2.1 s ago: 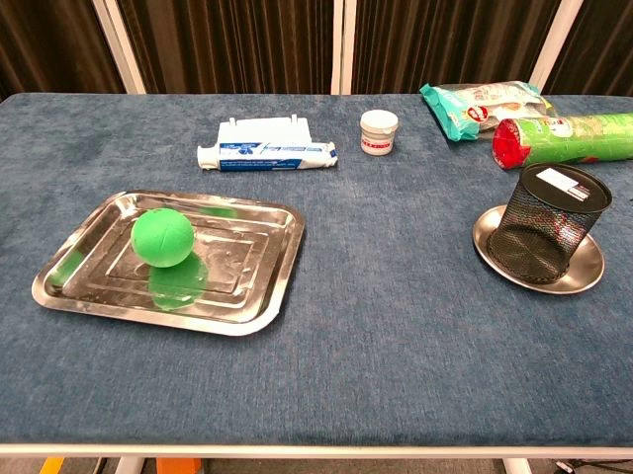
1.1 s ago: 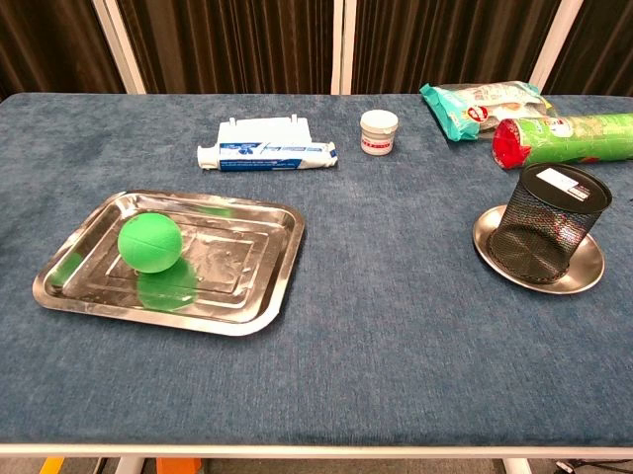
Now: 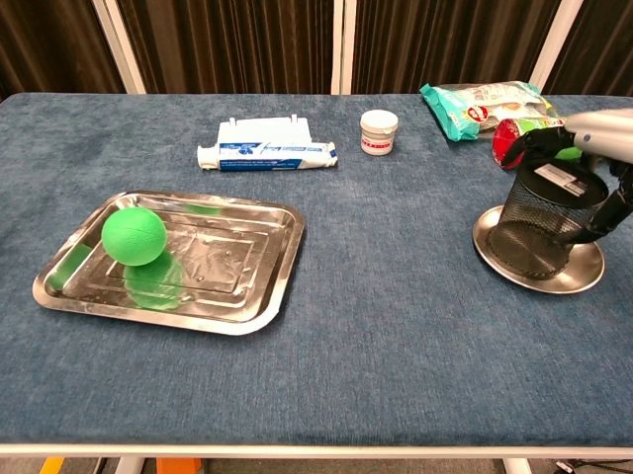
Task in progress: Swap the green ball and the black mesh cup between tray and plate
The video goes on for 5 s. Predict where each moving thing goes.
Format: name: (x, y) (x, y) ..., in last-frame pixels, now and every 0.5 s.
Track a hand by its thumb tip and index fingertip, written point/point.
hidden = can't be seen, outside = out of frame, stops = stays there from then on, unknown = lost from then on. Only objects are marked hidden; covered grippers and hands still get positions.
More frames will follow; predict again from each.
green ball: (133, 236) (126, 248) (137, 238) (132, 243) (134, 244) (130, 244) (125, 243) (127, 246) (147, 230) (264, 218) (380, 239)
black mesh cup: (546, 218) (523, 144) (388, 144) (354, 164) (353, 170) stops
left robot hand: outside outside outside outside outside outside (92, 292)/(153, 188) (122, 290)/(165, 224) (155, 267)/(183, 217) (270, 257)/(304, 208) (383, 279)/(418, 235)
right robot hand: (559, 238)/(504, 163) (537, 166)/(493, 93) (390, 160)/(356, 99) (360, 179)/(321, 106) (474, 173)/(417, 75) (631, 158)/(562, 56) outside outside outside outside outside

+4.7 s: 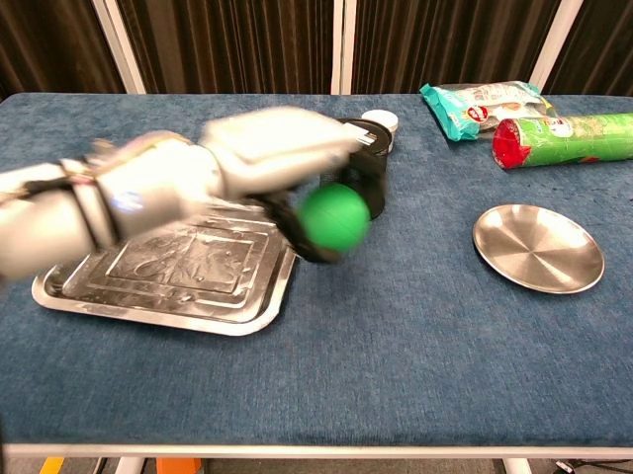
green ball: (333, 217) (410, 254) (400, 264) (390, 262) stops
black mesh cup: (353, 170) (353, 170) (353, 170) (353, 170) (353, 170) (353, 170) (353, 170) (359, 168) (276, 129) (152, 190) (152, 211)
left robot hand: (337, 259)/(377, 210) (413, 292)/(446, 251) (402, 301)/(450, 253) (406, 288)/(463, 229) (357, 188)/(416, 114) (342, 165)/(406, 85) (337, 184)/(398, 112) (346, 187)/(393, 129) (261, 150)/(309, 89) (136, 214)/(185, 145) (128, 228)/(189, 139)

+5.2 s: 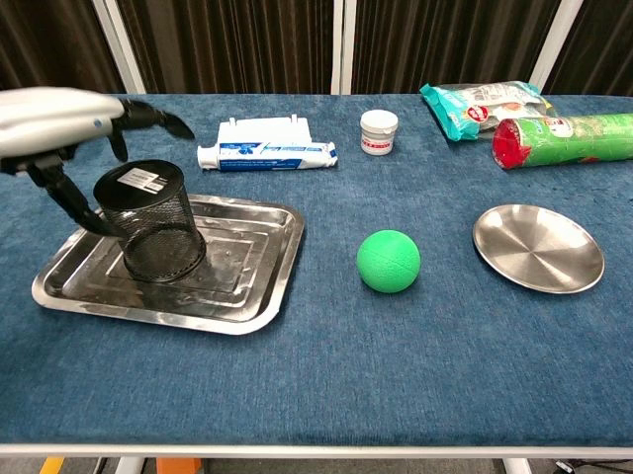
green ball: (389, 262) (389, 262) (389, 262) (389, 262) (389, 262) (393, 264) (423, 242) (519, 193) (548, 235) (530, 210) (508, 220)
left robot hand: (125, 233)/(191, 136) (0, 153)/(63, 65) outside outside outside outside outside outside outside outside outside
right robot hand: outside outside (465, 232)/(377, 103) (415, 290)/(333, 179) (405, 311)/(330, 214) (400, 306)/(356, 257) (421, 277)/(388, 231) (510, 227)/(485, 177) (540, 265)/(515, 219) (610, 226)/(575, 99) outside

